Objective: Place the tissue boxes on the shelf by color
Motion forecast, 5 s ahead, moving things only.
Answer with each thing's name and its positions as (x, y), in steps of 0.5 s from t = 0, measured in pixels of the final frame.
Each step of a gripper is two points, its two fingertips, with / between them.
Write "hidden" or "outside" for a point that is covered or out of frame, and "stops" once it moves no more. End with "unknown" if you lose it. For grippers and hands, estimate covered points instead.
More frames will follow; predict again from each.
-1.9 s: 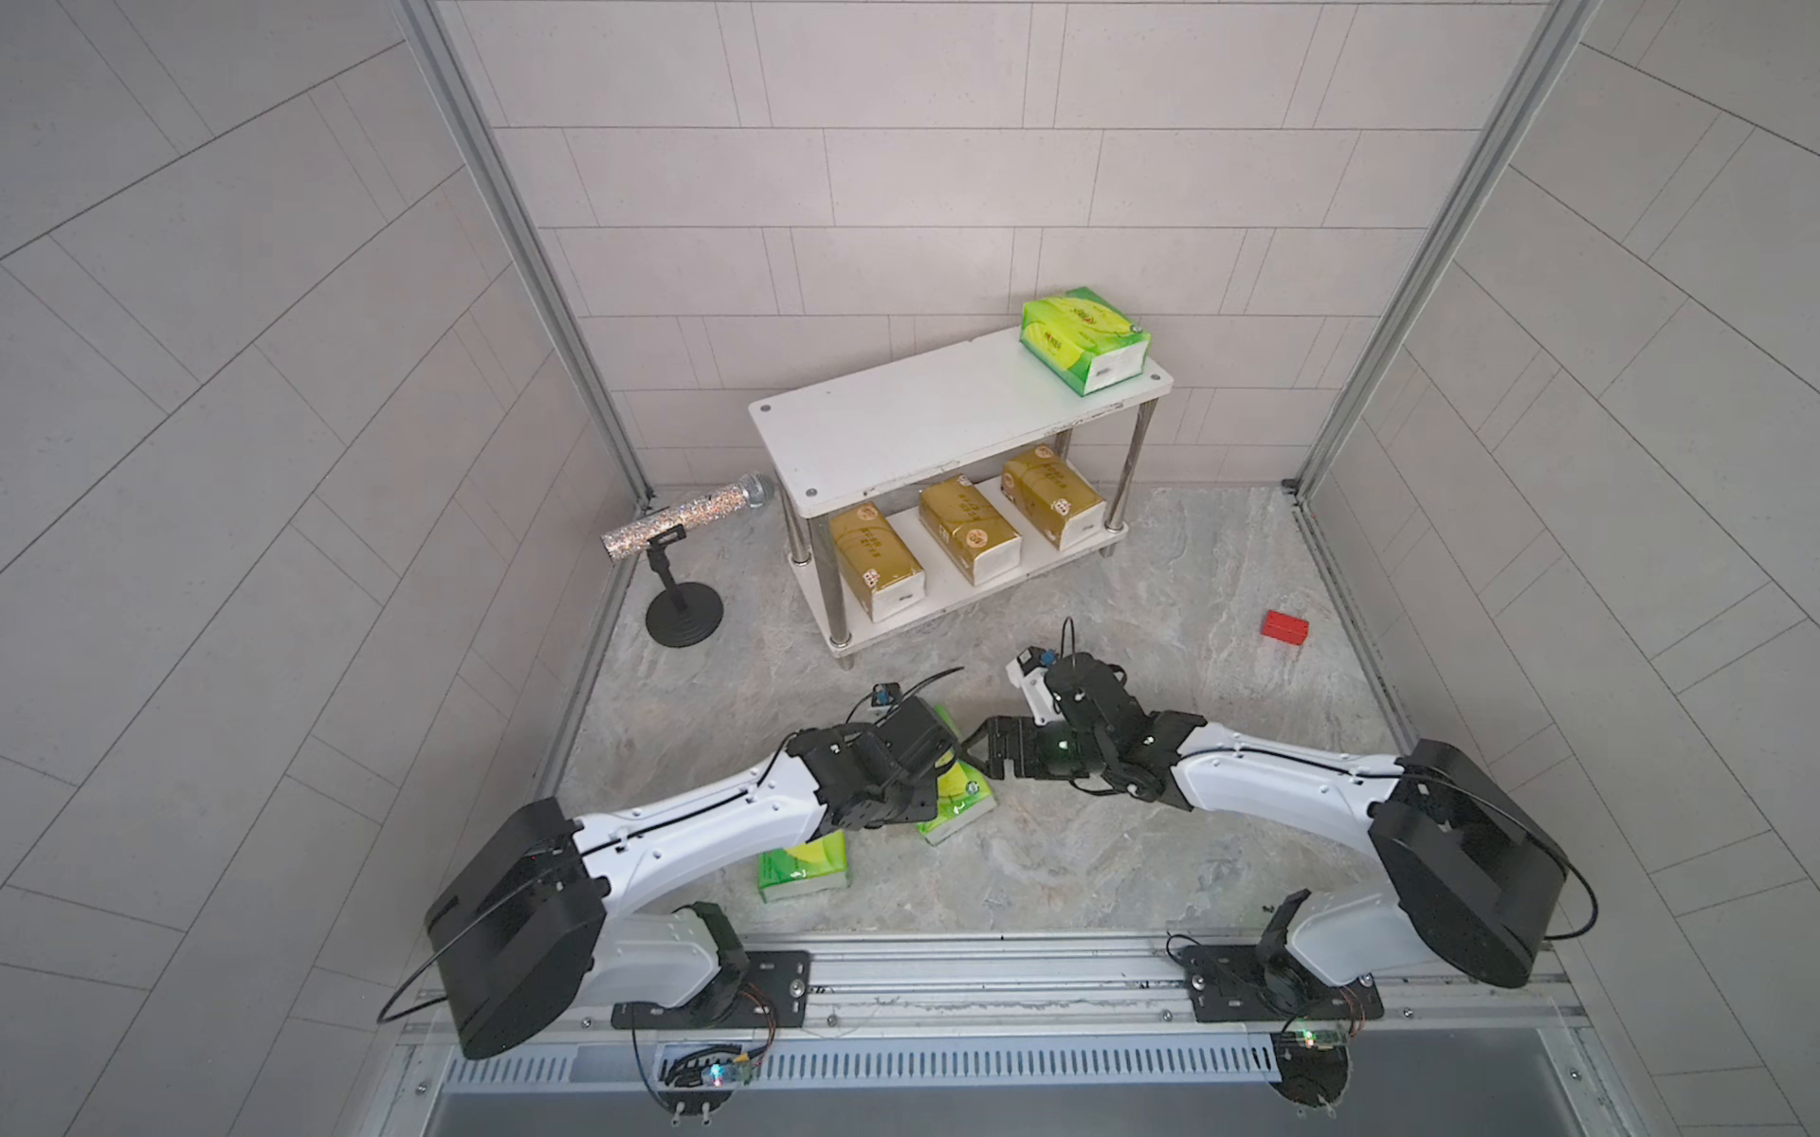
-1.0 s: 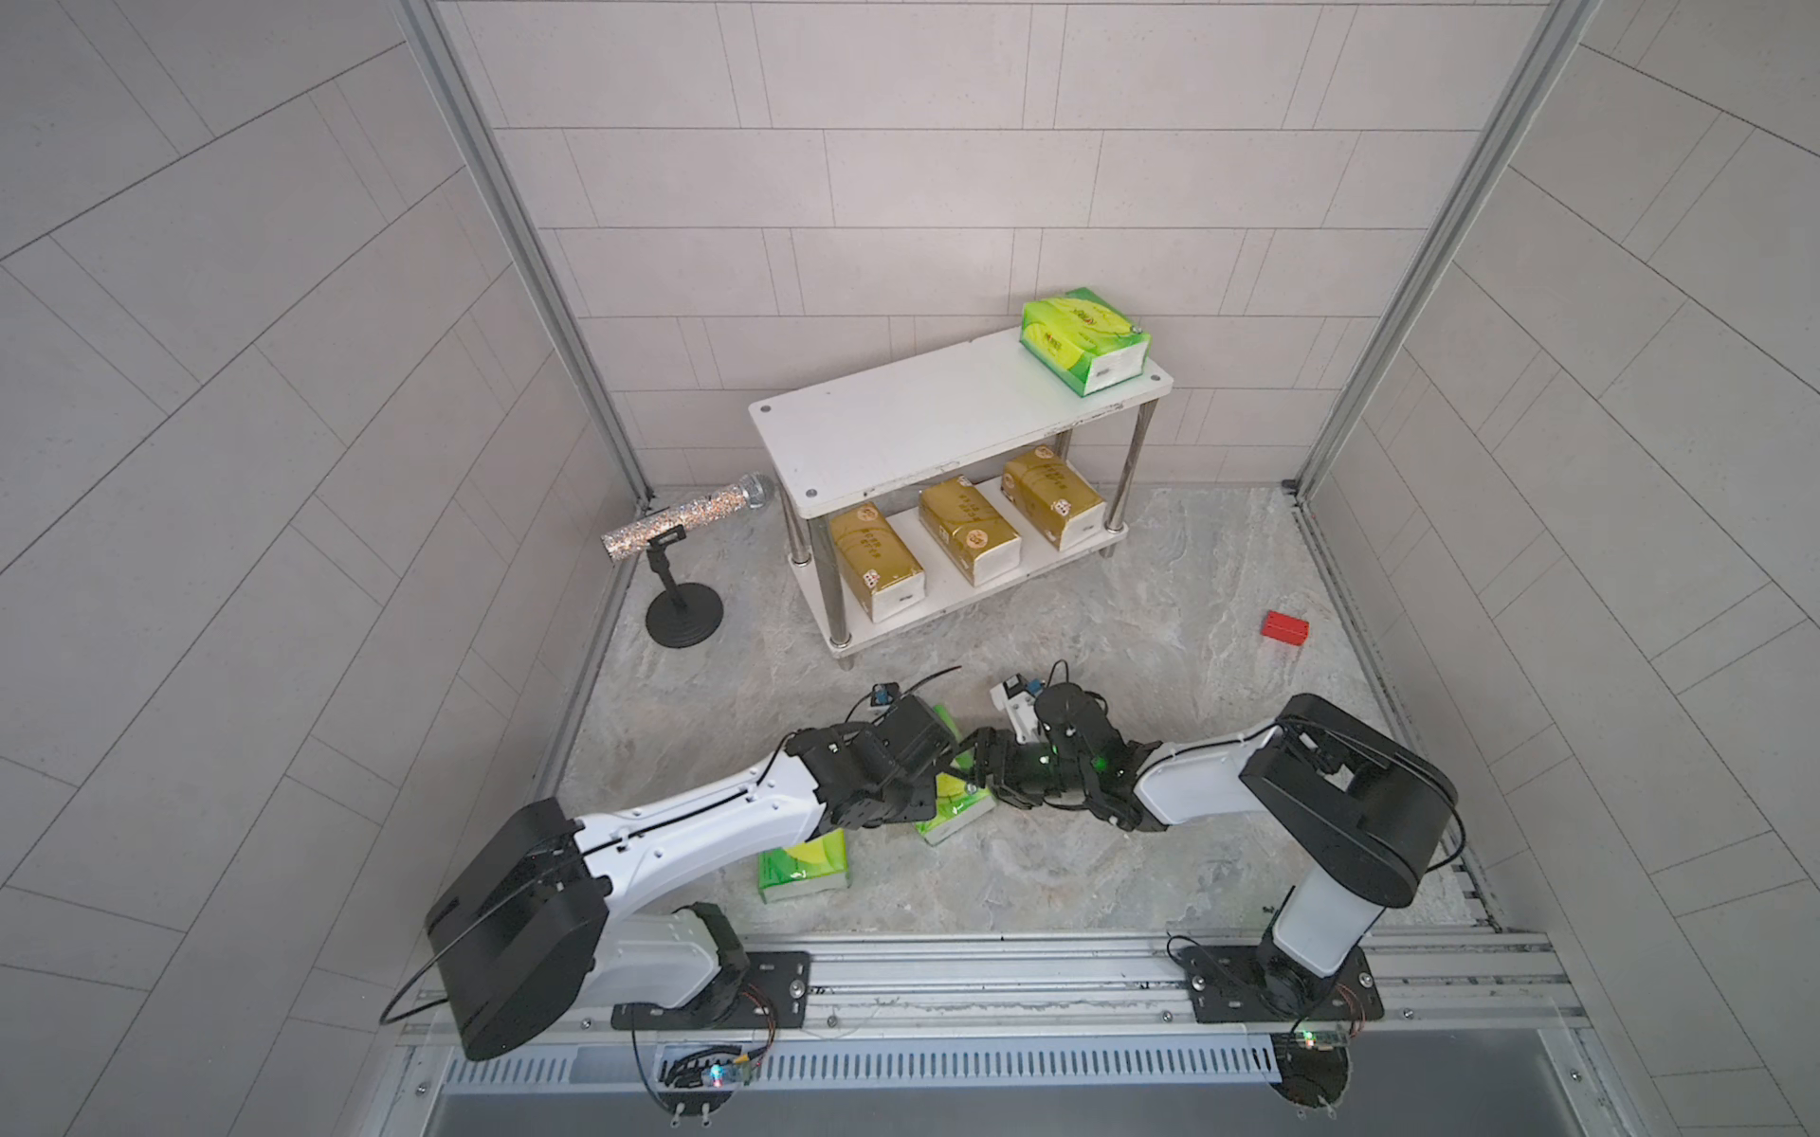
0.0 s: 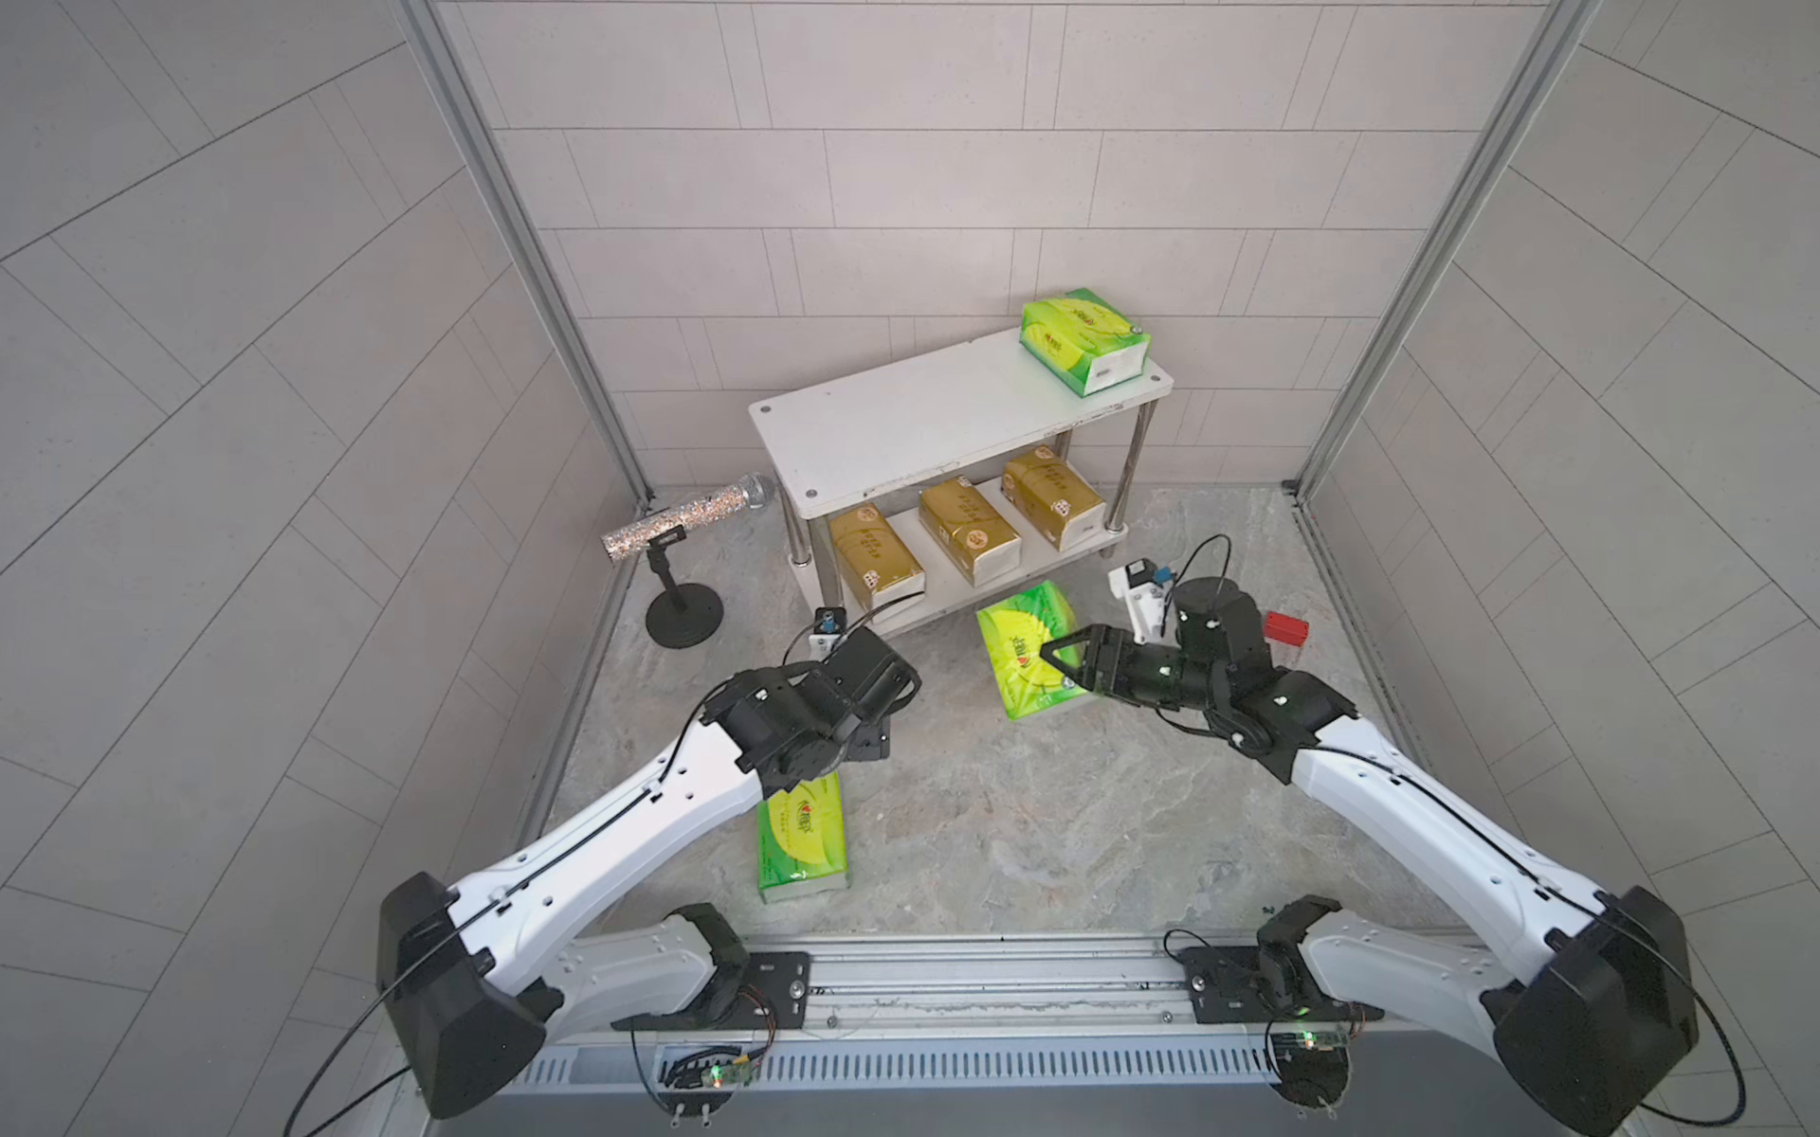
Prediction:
green tissue pack: (1032, 648) (1046, 547) (1025, 445) (997, 392) stops
right gripper: (1038, 648)/(1046, 657) (1050, 547)/(1057, 557) (1028, 446)/(1033, 458) (1000, 391)/(1005, 402) (988, 370)/(997, 390) (985, 358)/(1000, 399) (1004, 370)/(1027, 421) (1023, 387)/(1052, 443) (1007, 387)/(1036, 439) (995, 391)/(1021, 440) (992, 395)/(1011, 438)

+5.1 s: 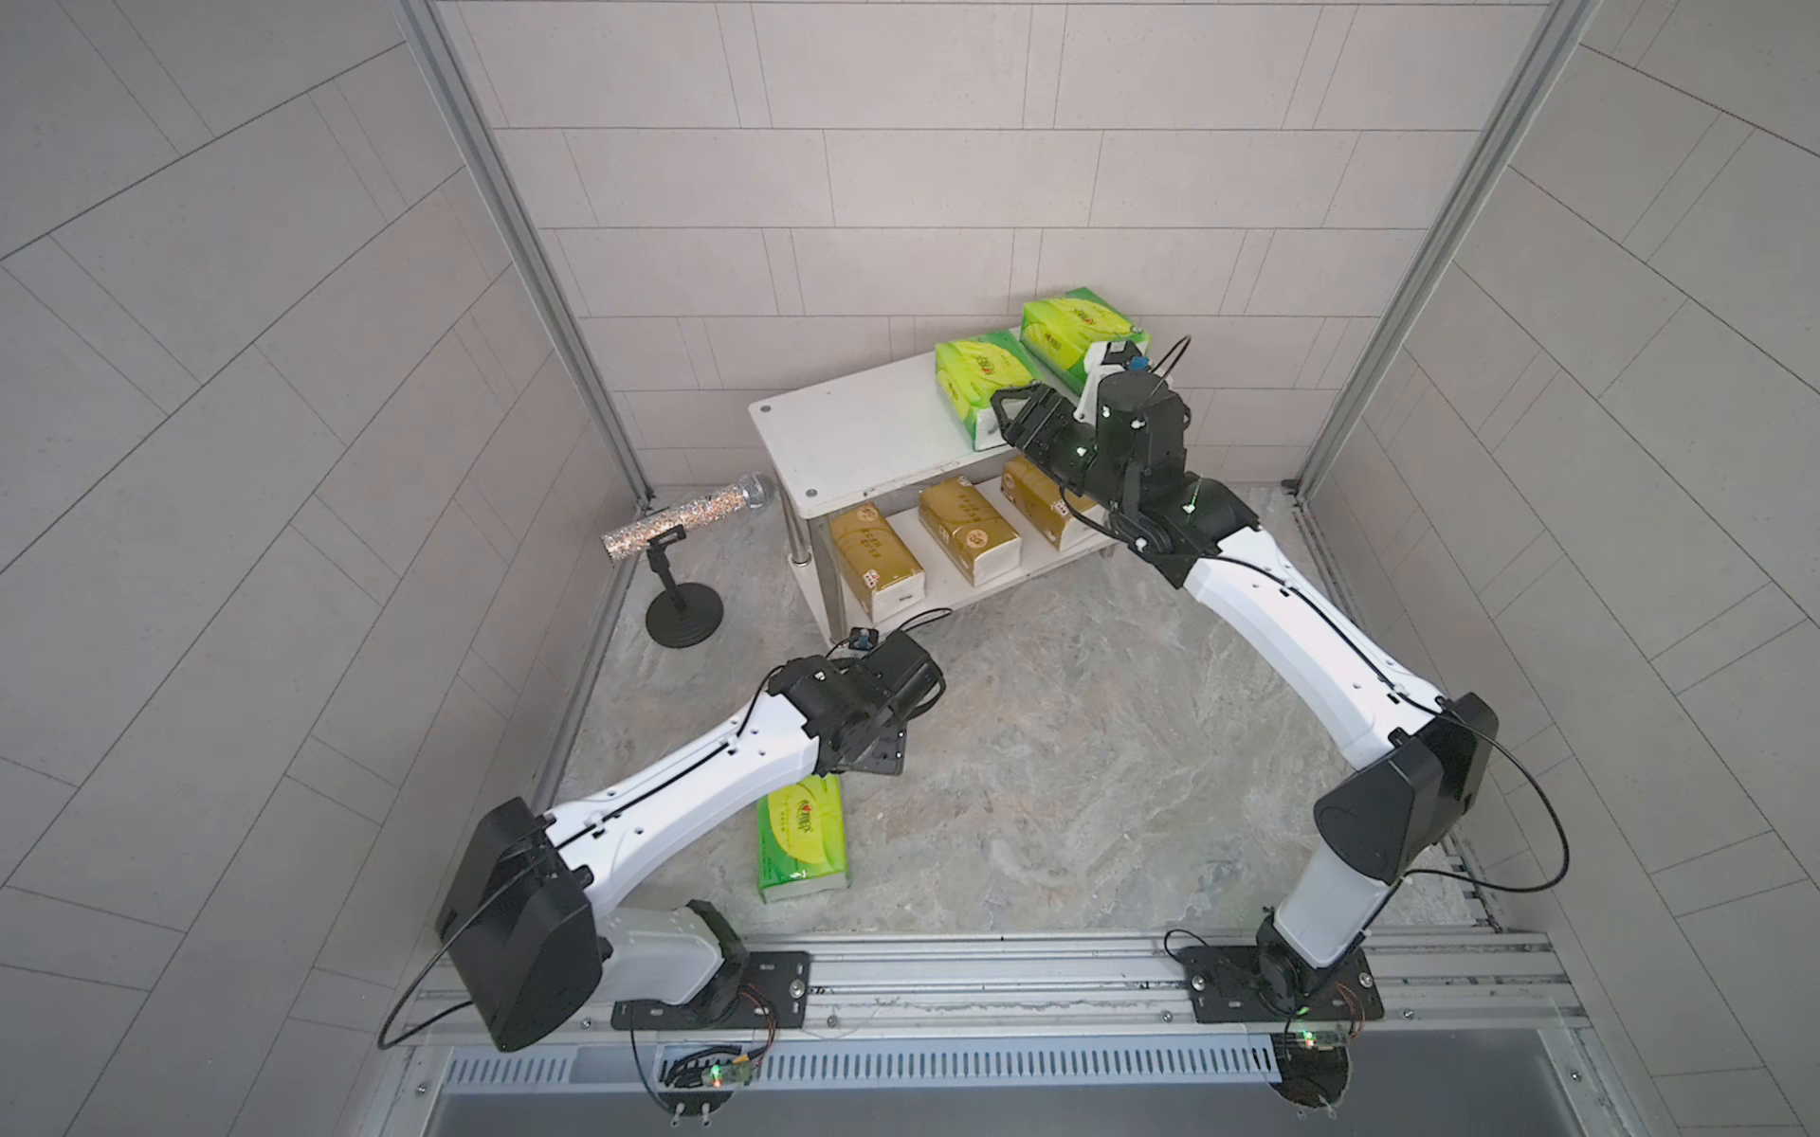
green tissue pack: (802, 833) (802, 833) (802, 833) (802, 833) (802, 833) (802, 833) (802, 833) (803, 833) (804, 833) (819, 825) (884, 790)
left gripper: (842, 767)/(896, 770) (838, 769)/(892, 771) (833, 774)/(887, 776) (830, 776)/(884, 779) (828, 776)/(882, 779) (825, 779)/(879, 779) (816, 784)/(870, 781) (794, 804)/(862, 801) (767, 830)/(862, 828) (783, 824)/(875, 822) (853, 775)/(943, 781)
right gripper: (992, 395)/(1010, 438) (986, 392)/(1003, 437) (983, 392)/(1000, 435) (979, 392)/(993, 435) (973, 390)/(987, 432) (973, 387)/(987, 429) (996, 404)/(1014, 450) (1031, 492)/(1052, 540) (1044, 615)/(1069, 656) (1048, 647)/(1074, 687) (1060, 661)/(1084, 700)

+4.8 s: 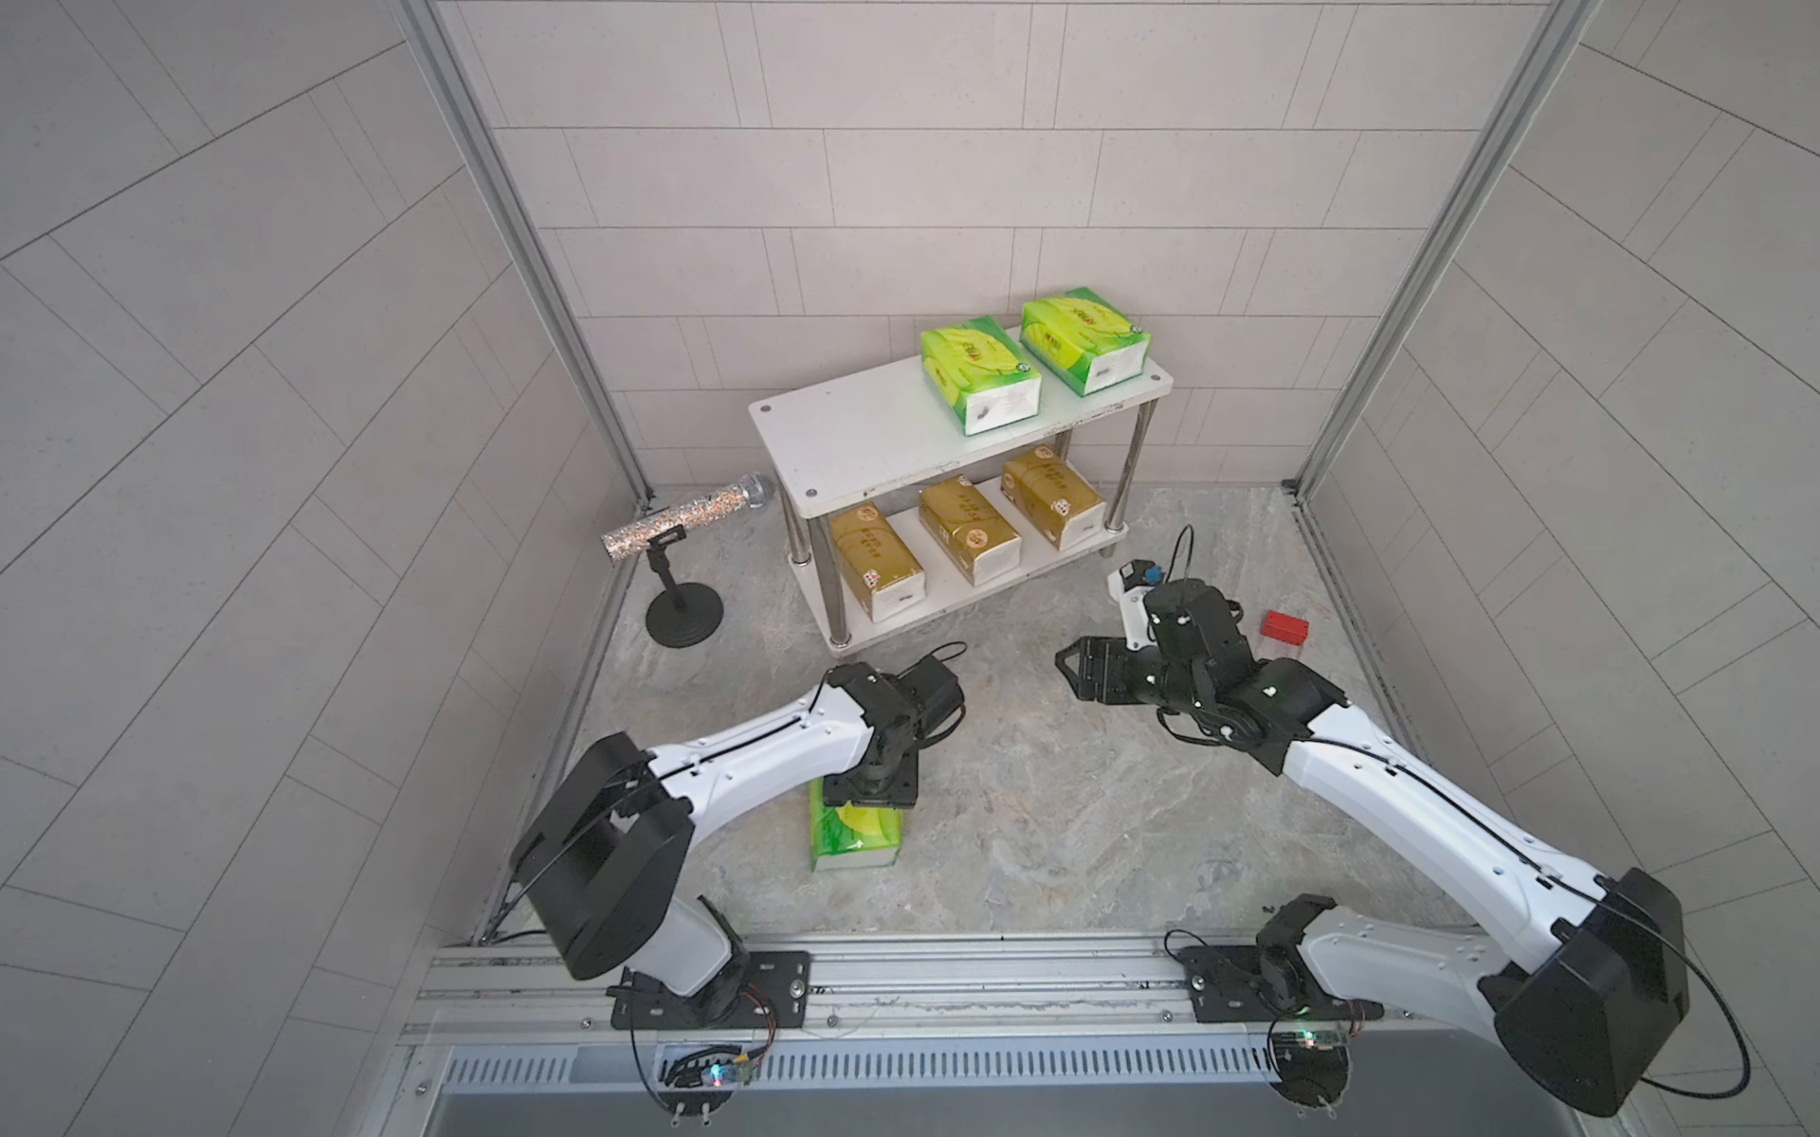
green tissue pack: (856, 804) (927, 767) (927, 767) (927, 767) (933, 765) (946, 759) (954, 759) (958, 759) (958, 759) (953, 756) (973, 709)
left gripper: (825, 799)/(910, 802) (896, 739)/(992, 750) (891, 753)/(951, 742) (887, 767)/(909, 733) (893, 777)/(893, 729) (919, 775)/(918, 727) (949, 762)/(944, 715) (964, 756)/(955, 713) (973, 748)/(967, 736) (961, 748)/(958, 736) (983, 703)/(980, 694)
right gripper: (1055, 657)/(1081, 696) (1066, 668)/(1089, 705) (1018, 700)/(1042, 731) (970, 731)/(995, 757) (947, 748)/(972, 769) (962, 742)/(983, 759) (976, 742)/(991, 752) (984, 742)/(995, 750) (987, 742)/(1001, 753) (1038, 682)/(1075, 716) (1066, 701)/(1100, 734)

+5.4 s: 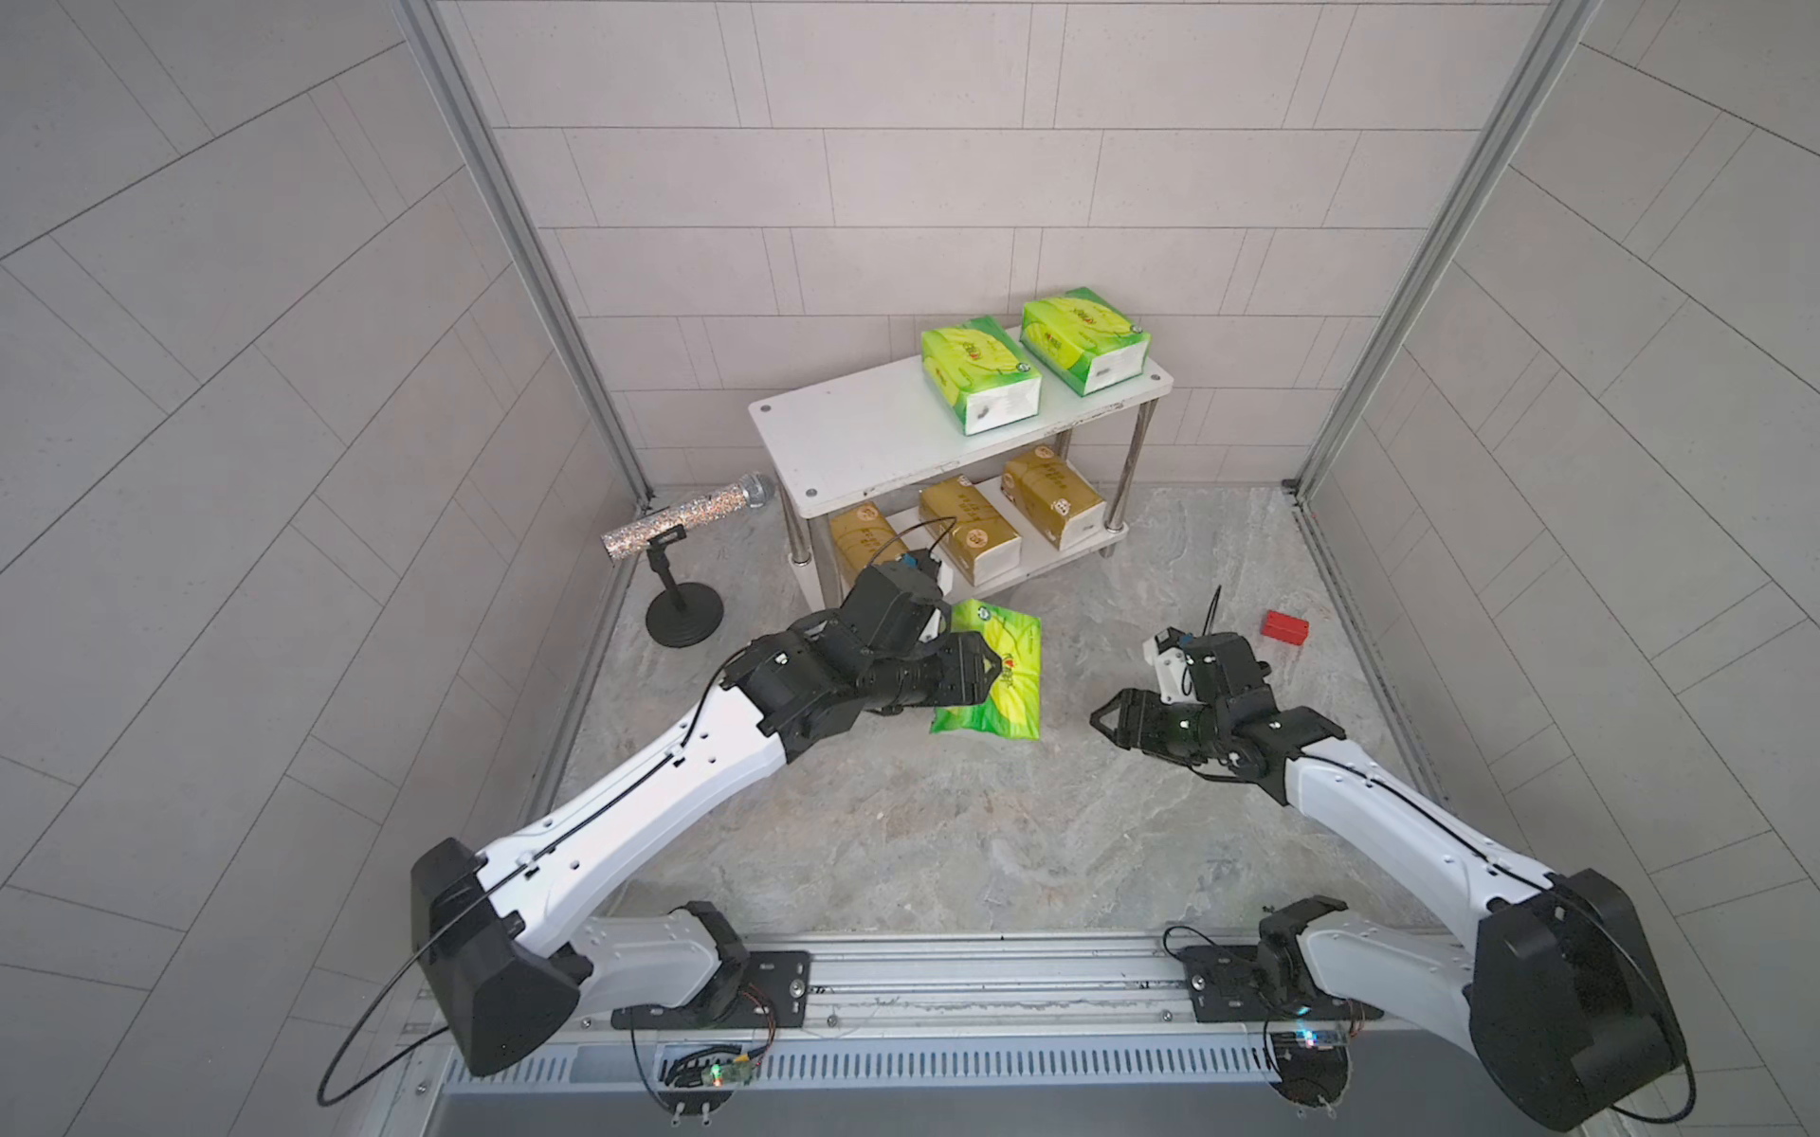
green tissue pack: (990, 671) (937, 562) (884, 454) (873, 419) (859, 402) stops
left gripper: (1001, 668)/(998, 659) (944, 561)/(940, 551) (887, 454)/(882, 442) (875, 414)/(870, 402) (859, 391)/(854, 380) (853, 376)/(845, 361) (843, 383)/(826, 357) (832, 388)/(801, 349) (848, 422)/(824, 375) (870, 463)/(859, 409) (864, 469)/(856, 415)
right gripper: (1089, 716)/(1120, 748) (1083, 705)/(1114, 735) (1076, 693)/(1107, 722) (1071, 686)/(1102, 713) stops

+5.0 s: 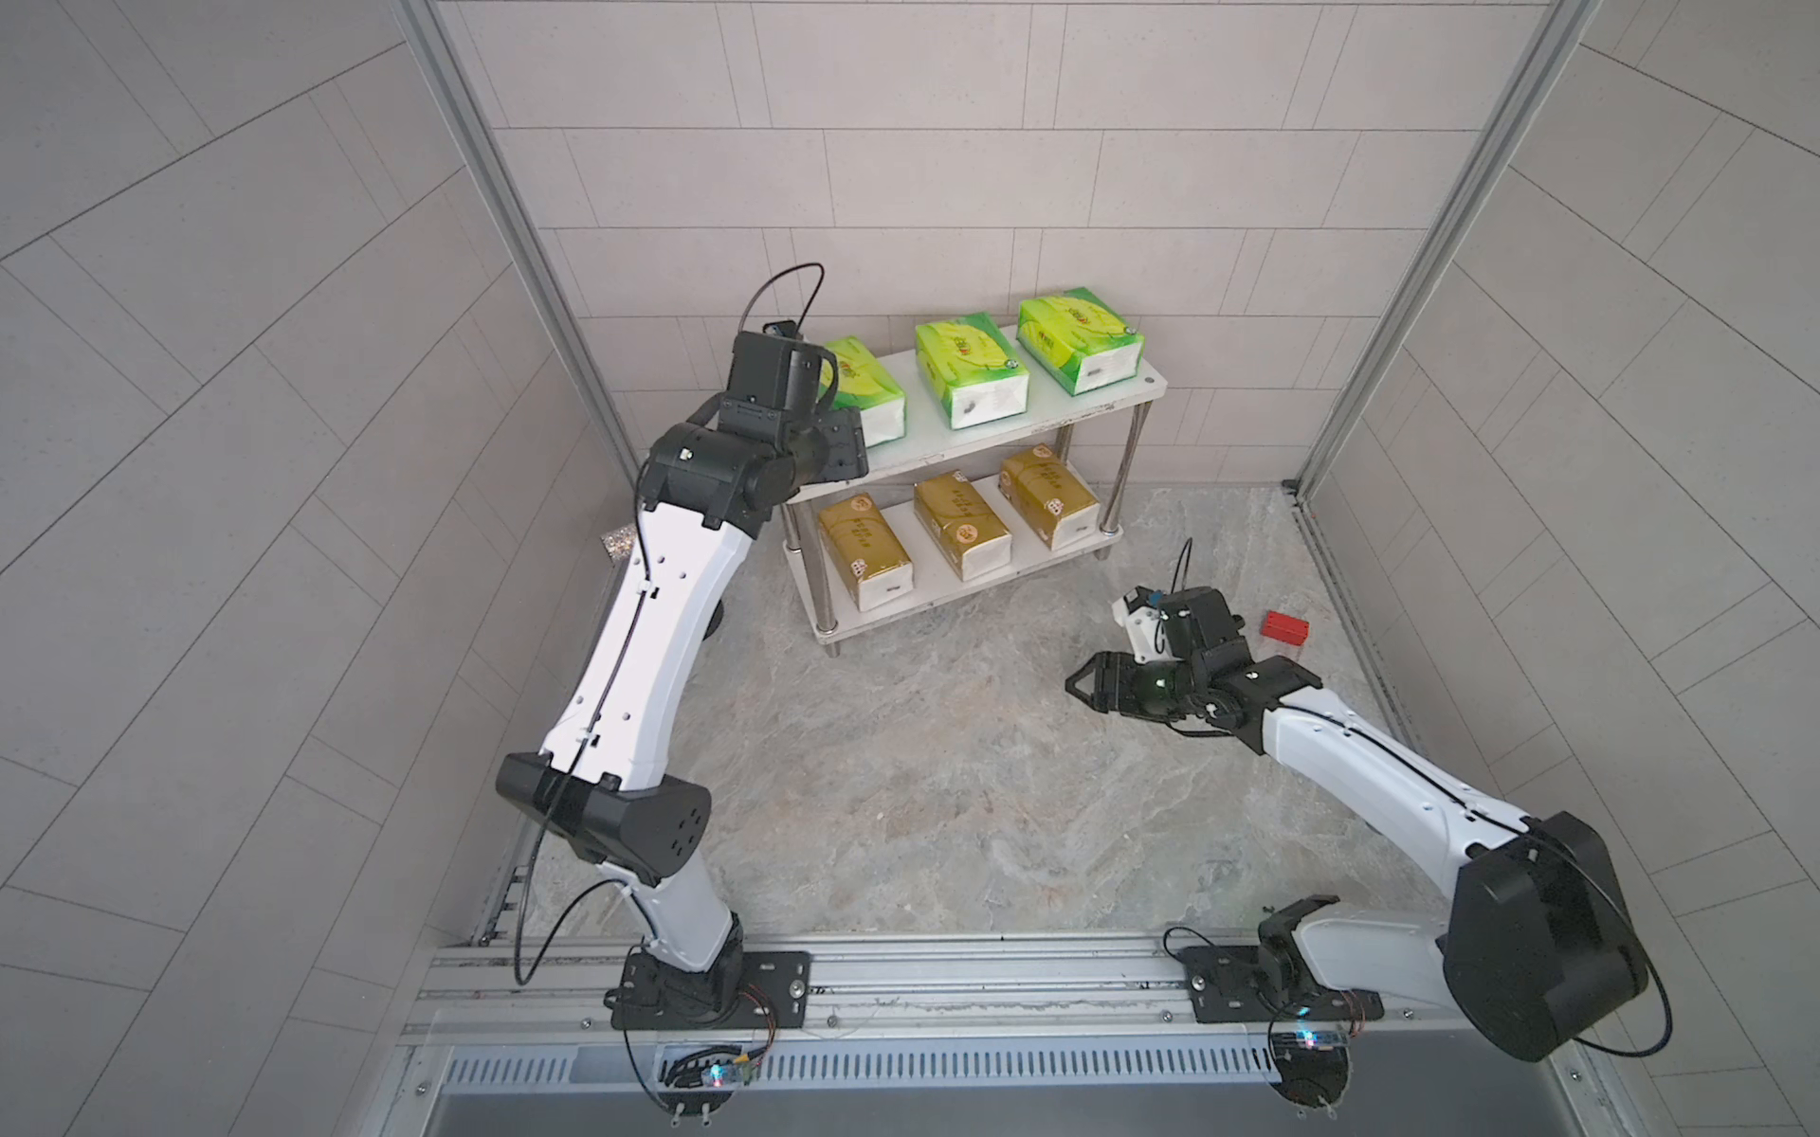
left gripper: (864, 469)/(856, 415) (857, 469)/(849, 415) (854, 469)/(845, 417) (850, 473)/(841, 420) (845, 478)/(836, 424) (833, 577)/(825, 517) (850, 719)/(852, 664) (826, 699)/(763, 678) (800, 659)/(690, 666) stops
right gripper: (1064, 682)/(1098, 708) (1064, 682)/(1098, 710) (1064, 684)/(1098, 713) (1065, 687)/(1098, 715) (1066, 691)/(1098, 716) (1061, 668)/(1095, 696) (1107, 632)/(1120, 672) (1158, 645)/(1167, 687) (1184, 658)/(1239, 698) (1180, 650)/(1301, 678) (1183, 640)/(1300, 659)

